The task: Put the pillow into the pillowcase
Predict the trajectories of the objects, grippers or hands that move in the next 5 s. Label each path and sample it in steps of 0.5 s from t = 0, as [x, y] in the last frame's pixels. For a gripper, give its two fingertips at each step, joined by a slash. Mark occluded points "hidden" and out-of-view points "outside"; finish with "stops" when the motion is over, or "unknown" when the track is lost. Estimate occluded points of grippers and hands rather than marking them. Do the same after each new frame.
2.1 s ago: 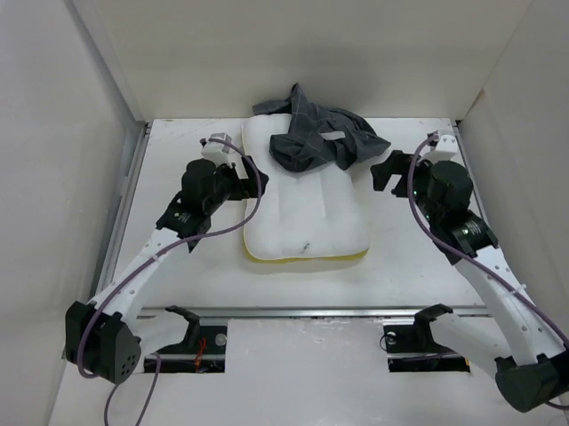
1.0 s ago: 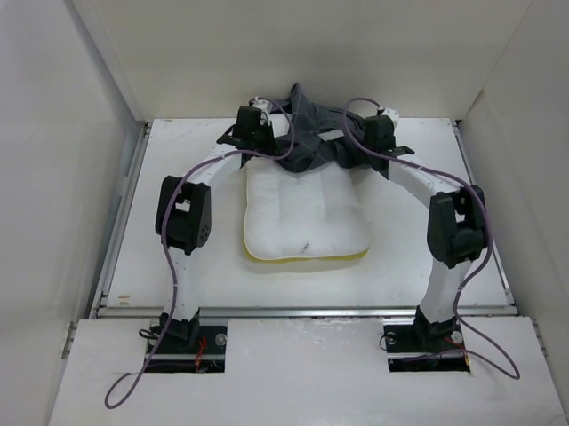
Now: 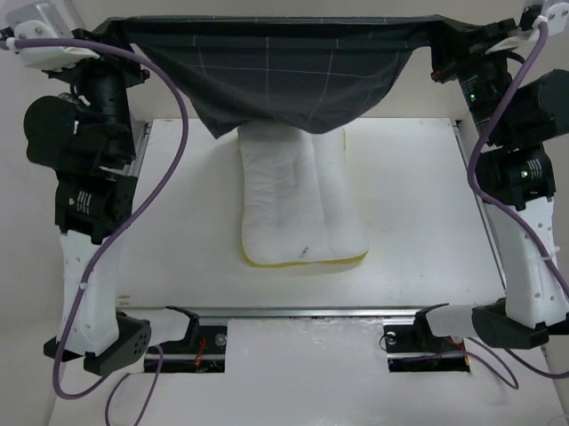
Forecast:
white pillow with yellow edge: [300, 191] [300, 191] [300, 191] [300, 191] [302, 191] [303, 191] [303, 191] [329, 186] [392, 178] stops
dark grey checked pillowcase: [278, 68] [230, 112] [147, 101] [267, 179] [277, 192] [271, 197] [265, 189] [270, 187] [296, 196] [290, 197] [288, 197]
robot's left gripper: [106, 18]/[109, 17] [67, 8]/[69, 6] outside [244, 185]/[246, 185] [289, 188]/[316, 207] [308, 207]/[331, 224] [304, 182]/[305, 183] [265, 149]/[266, 149] [262, 156]/[294, 165] [204, 151]/[235, 144] [225, 177]/[253, 171]
robot's right gripper: [436, 13]/[436, 13] [297, 9]/[297, 9] [272, 34]/[272, 34] [365, 137]/[365, 137] [373, 132]/[403, 134] [388, 158]/[418, 168] [359, 206]/[386, 210] [356, 206]/[356, 206] [427, 175]/[454, 192] [357, 180]/[387, 184] [321, 190]/[342, 192]

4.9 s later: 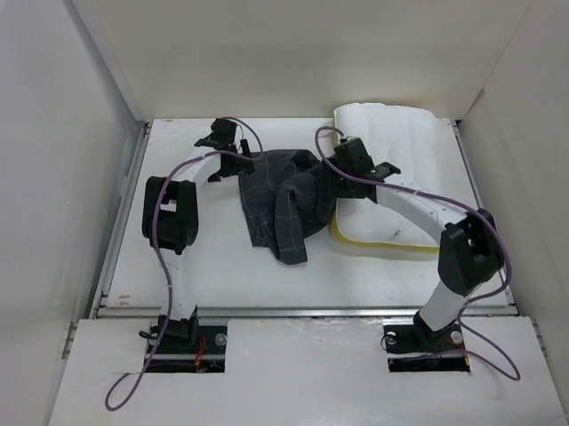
dark grey checked pillowcase: [288, 197] [290, 197] [262, 177] [229, 154] [232, 195] [235, 195] [236, 192] stops
robot's left gripper: [221, 179]/[249, 173] [258, 176]/[259, 176] [173, 130]/[174, 129] [17, 98]/[19, 96] [99, 116]/[101, 114] [127, 163]/[154, 144] [259, 176]/[288, 178] [299, 202]/[316, 209] [308, 203]/[317, 206] [315, 204]/[316, 204] [319, 191]/[320, 191]
robot's right gripper: [322, 191]/[346, 193] [332, 180]/[332, 180] [355, 141]/[355, 141] [411, 104]/[411, 104] [328, 113]/[328, 113] [308, 149]/[335, 141] [357, 177]/[388, 179] [386, 182]/[417, 189] [394, 184]/[425, 193] [393, 186]/[425, 195] [389, 187]/[420, 195]

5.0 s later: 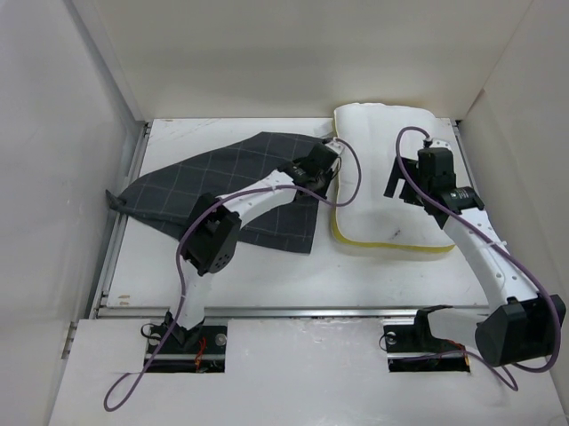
white pillow with yellow edge: [393, 178] [393, 178] [393, 178] [393, 176] [405, 196] [399, 229] [380, 245] [367, 252] [358, 256] [358, 253] [350, 257]
dark grey checked pillowcase: [240, 192] [241, 192] [240, 191] [240, 190] [240, 190] [240, 190] [238, 189] [232, 189] [222, 190] [222, 190] [217, 196]
robot's left gripper: [319, 191]/[320, 191] [316, 187]/[318, 188] [311, 185]/[312, 186] [312, 170]/[313, 171] [306, 167]/[308, 168] [306, 168]/[307, 169] [305, 167]/[306, 168] [302, 164]/[303, 164] [278, 196]/[280, 197] [285, 180]/[287, 180] [295, 166]/[296, 166]
robot's right gripper: [389, 187]/[420, 195] [372, 189]/[402, 193] [372, 182]/[402, 184] [365, 156]/[392, 162] [391, 174]/[391, 174] [392, 213]/[392, 213] [364, 233]/[364, 233] [342, 240]/[342, 240] [323, 222]/[352, 217] [331, 181]/[356, 180] [326, 190]/[326, 190]

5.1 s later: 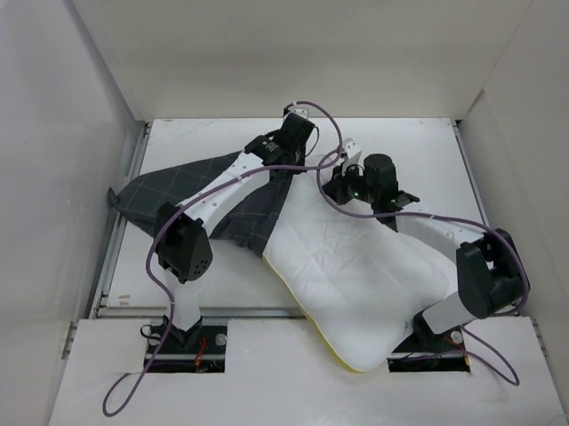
white pillow with yellow edge: [348, 258] [333, 273] [323, 278] [333, 238] [333, 234] [331, 234] [331, 234] [326, 227] [318, 215] [311, 203] [311, 209]
dark grey checked pillowcase: [216, 198] [208, 214] [200, 224] [219, 188] [215, 188] [212, 189] [212, 189] [211, 189] [209, 188] [206, 195] [209, 206]
robot's left gripper: [294, 166]/[295, 166] [286, 166]/[288, 166] [278, 170]/[279, 170] [288, 199]/[289, 199] [260, 212]/[294, 213] [242, 224]/[274, 222] [250, 221]/[266, 221] [249, 221]/[250, 221] [252, 220]/[254, 220] [290, 226]/[292, 227] [277, 223]/[310, 227]
robot's right gripper: [320, 189]/[320, 189] [292, 215]/[292, 215] [273, 218]/[273, 218] [303, 165]/[303, 165] [325, 151]/[340, 152] [304, 221]/[324, 210] [310, 240]/[331, 223] [288, 255]/[307, 233] [288, 211]/[288, 211] [288, 186]/[288, 186] [284, 210]/[307, 203]

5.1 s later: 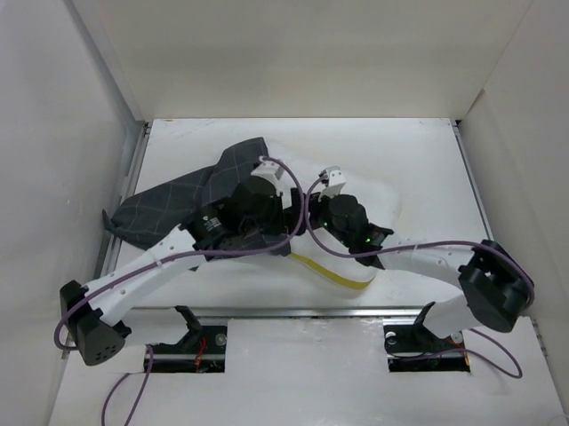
white pillow with yellow edge: [311, 209] [311, 209] [311, 209] [310, 215] [310, 227] [311, 237] [313, 247] [314, 244] stops
dark grey checked pillowcase: [210, 207] [210, 208] [210, 210] [215, 205] [225, 193] [236, 187] [229, 197] [248, 195] [252, 193] stops
robot's left gripper: [274, 218]/[308, 221] [244, 160]/[277, 154] [248, 157]/[266, 157] [253, 152]/[254, 152] [292, 142]/[294, 142] [320, 154]/[321, 155] [311, 144]/[313, 144] [332, 189]/[334, 190] [306, 183]/[336, 196] [269, 237]/[294, 243] [264, 244]/[266, 244]
robot's right gripper: [285, 208]/[309, 202] [326, 167]/[353, 166] [305, 161]/[329, 152] [286, 167]/[286, 167] [287, 171]/[287, 171] [307, 174]/[307, 174] [303, 188]/[303, 188] [316, 185]/[316, 185] [332, 181]/[347, 178] [324, 239]/[348, 228] [292, 293]/[312, 270]

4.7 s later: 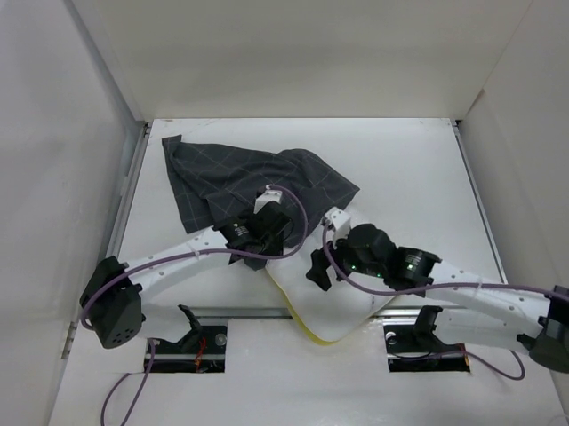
white pillow with yellow edge: [315, 243] [314, 239] [303, 222] [293, 214] [289, 211] [289, 211] [289, 211] [284, 205] [301, 182] [308, 178] [308, 182]
dark grey checked pillowcase: [252, 193] [252, 192] [247, 186] [237, 184] [233, 183] [233, 183] [233, 183] [232, 179] [264, 153] [287, 154] [293, 162]
robot's left gripper: [265, 245]/[277, 247] [262, 245]/[264, 245] [274, 240]/[275, 240] [264, 240]/[283, 244] [264, 214]/[299, 217] [308, 149]/[338, 160] [302, 154]/[319, 165] [314, 151]/[315, 151] [335, 135]/[336, 136] [363, 170]/[364, 171] [372, 179]/[374, 180]
robot's right gripper: [306, 274]/[327, 254] [300, 272]/[300, 272] [293, 224]/[293, 224] [272, 211]/[282, 208] [293, 196]/[321, 192] [347, 195]/[373, 198] [345, 207]/[369, 205] [332, 206]/[332, 206] [335, 180]/[336, 180] [343, 174]/[343, 174] [355, 176]/[355, 176]

